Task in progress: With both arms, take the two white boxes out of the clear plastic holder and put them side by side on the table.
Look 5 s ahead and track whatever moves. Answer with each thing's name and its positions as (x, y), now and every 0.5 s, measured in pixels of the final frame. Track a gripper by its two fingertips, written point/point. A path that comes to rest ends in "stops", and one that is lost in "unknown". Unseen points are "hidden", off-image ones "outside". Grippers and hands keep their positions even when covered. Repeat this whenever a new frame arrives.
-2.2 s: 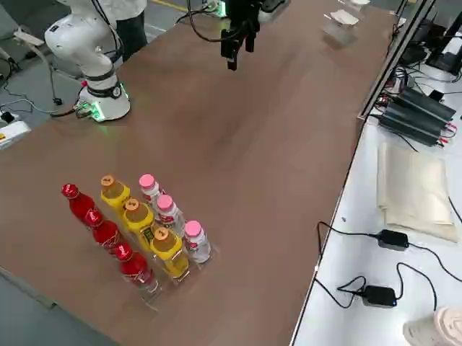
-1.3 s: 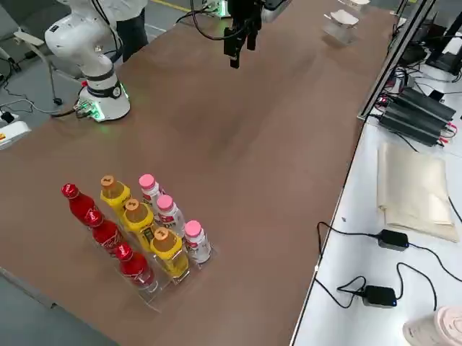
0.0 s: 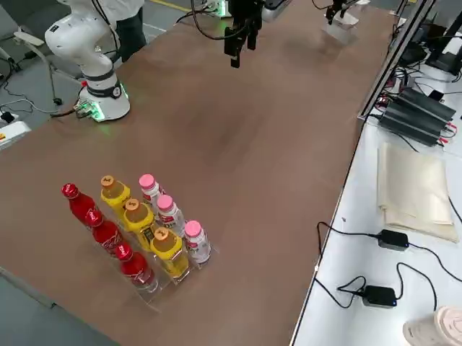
white box: (344, 19) (344, 20) (341, 20) (332, 22) (311, 28) (273, 42) (235, 55) (247, 64) (258, 73) stops
robot's left gripper: (330, 22)/(341, 16) (333, 23)/(337, 21) (336, 21)/(336, 21) (333, 21)/(333, 21) (305, 29)/(306, 29) (263, 43)/(263, 43) (228, 56)/(228, 55) (247, 65)/(247, 65) (252, 72)/(252, 72) (250, 74)/(254, 70) (274, 50)/(278, 41)

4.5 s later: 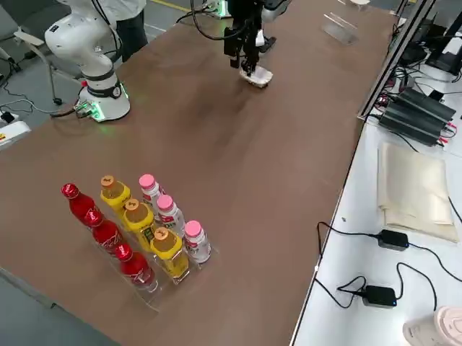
robot's left gripper: (250, 74)/(254, 70) (274, 50)/(278, 41) (308, 20)/(315, 11) (332, 0)/outside outside outside (346, 4)/(352, 0) (350, 1)/(350, 1) outside outside (338, 0)/(339, 0)
robot's right gripper: (236, 66)/(251, 50) (237, 65)/(251, 48) (246, 61)/(258, 44) (258, 59)/(271, 43) (251, 51)/(265, 37) (246, 57)/(258, 44) (246, 73)/(257, 61) (245, 81)/(255, 70) (247, 86)/(257, 76) (252, 84)/(257, 79) (257, 82)/(257, 82)

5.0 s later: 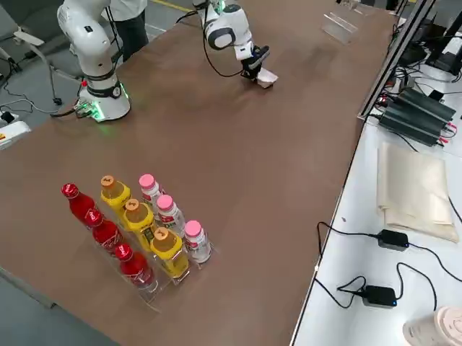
white box: (263, 76) (278, 73) (293, 70) (305, 71) (311, 96) (315, 117) (316, 122) stops
white box: hidden hidden (326, 10) (303, 27) hidden hidden hidden hidden hidden (263, 75) (263, 75)
robot's left gripper: (338, 0)/(339, 0) (335, 2)/(336, 1) (319, 11)/(319, 11) (296, 25)/(297, 25) (289, 35)/(290, 35) (269, 57)/(269, 56) (259, 70)/(260, 70) (261, 72)/(265, 68) (283, 57)/(287, 51) (317, 25)/(317, 18) outside
robot's right gripper: (257, 82)/(257, 82) (271, 76)/(271, 76) (281, 73)/(281, 73) (292, 76)/(292, 76) (298, 101)/(299, 101) (303, 116)/(304, 116) (306, 121)/(306, 121) (305, 120)/(305, 120) (303, 123)/(303, 123) (304, 122)/(305, 122) (303, 121)/(308, 121)

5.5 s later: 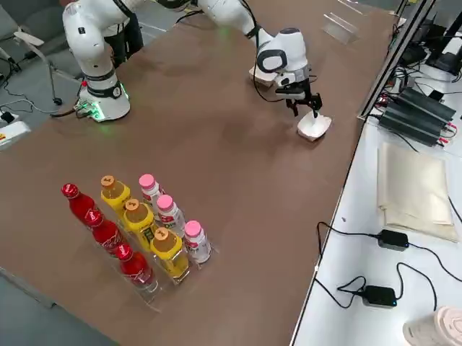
robot's right gripper: (298, 115)/(315, 116) (294, 103)/(315, 103) (285, 96)/(303, 91) (279, 86)/(292, 77) (267, 88)/(279, 77) (258, 83)/(269, 72) (257, 80)/(268, 69) (256, 81)/(265, 70) (255, 84)/(263, 73) (255, 85)/(262, 77) (257, 83)/(261, 79)

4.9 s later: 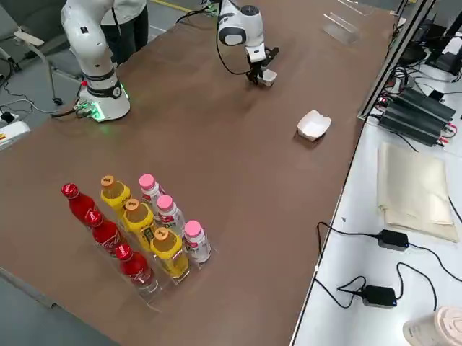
white box: (263, 75) (264, 77) (268, 78) (286, 76) (292, 98) (295, 115) (296, 130) (298, 141) (298, 144) (299, 146) (300, 148)
robot's right gripper: (257, 84)/(261, 78) (259, 81)/(260, 81) (262, 81)/(262, 81) (276, 80)/(276, 80) (282, 98)/(282, 98) (286, 123)/(286, 123) (286, 136)/(287, 136) (290, 138)/(290, 138) (290, 141)/(291, 141) stops

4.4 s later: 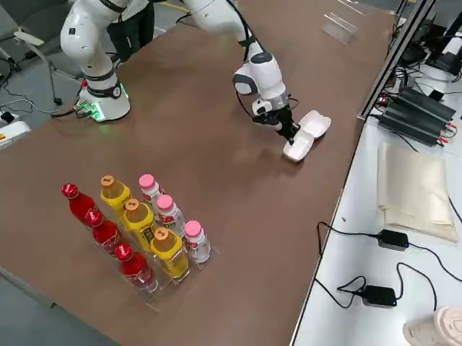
robot's right gripper: (291, 143)/(291, 143) (292, 143)/(292, 143) (292, 144)/(293, 144) (292, 144)/(295, 144) (291, 142)/(299, 144) (289, 129)/(306, 132) (282, 115)/(307, 113) (288, 102)/(306, 89) (284, 95)/(299, 78) (267, 85)/(283, 68) (243, 62)/(261, 46)

